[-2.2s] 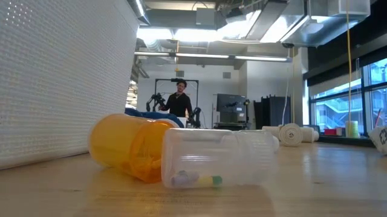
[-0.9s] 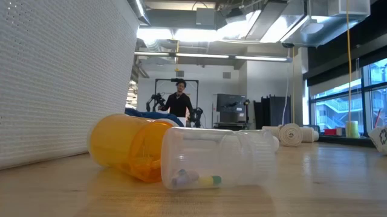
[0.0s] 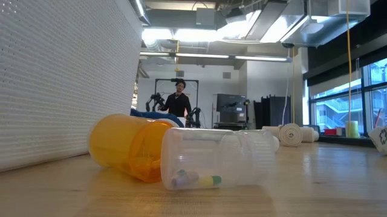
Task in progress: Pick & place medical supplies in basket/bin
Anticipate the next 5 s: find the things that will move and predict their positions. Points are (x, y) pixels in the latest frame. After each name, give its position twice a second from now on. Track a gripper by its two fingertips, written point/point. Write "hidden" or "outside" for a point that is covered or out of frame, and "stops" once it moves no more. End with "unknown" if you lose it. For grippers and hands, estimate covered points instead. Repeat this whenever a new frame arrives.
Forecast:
orange pill bottle: (133, 148) (133, 148) (133, 148) (133, 148) (133, 148) (133, 148) (133, 148) (36, 154) hidden hidden hidden
clear pill bottle with capsules: (218, 158) (218, 158) (218, 158) (218, 158) (218, 158) (218, 158) (239, 163) hidden hidden hidden hidden
pill bottle with green label: (198, 146) (198, 146) (198, 146) (198, 146) (198, 146) (198, 146) (198, 146) (203, 146) (220, 145) stops
black robot gripper: outside outside (257, 37)/(270, 55) (255, 73)/(261, 84) (252, 118)/(250, 121) (252, 139)/(249, 137) (251, 149)/(247, 144) (248, 151)/(246, 146) (248, 150)/(246, 147) (245, 144)/(243, 143) (228, 113)/(231, 123)

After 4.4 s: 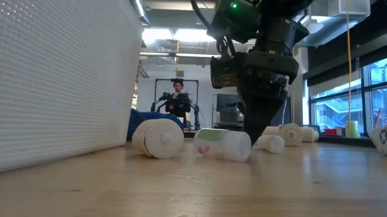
black robot gripper: (248, 150)/(246, 147) (231, 119)/(233, 127) (215, 88)/(221, 107) (207, 82)/(214, 101) (213, 114)/(216, 119) (218, 143)/(218, 140) outside outside outside outside outside

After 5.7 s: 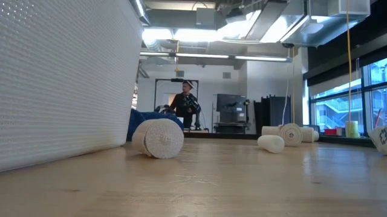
white woven basket: (68, 81) (68, 81) (68, 81) (68, 81) (68, 81) (68, 81) (68, 81) (76, 82) (82, 84) stops

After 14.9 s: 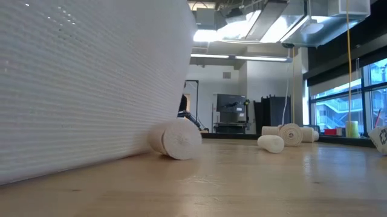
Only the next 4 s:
white woven basket: (93, 84) (96, 87) (100, 90) (103, 92) (103, 92) (103, 92) (99, 90) (93, 86) (88, 83)
beige bandage roll: (175, 139) (196, 140) (216, 141) (232, 142) stops

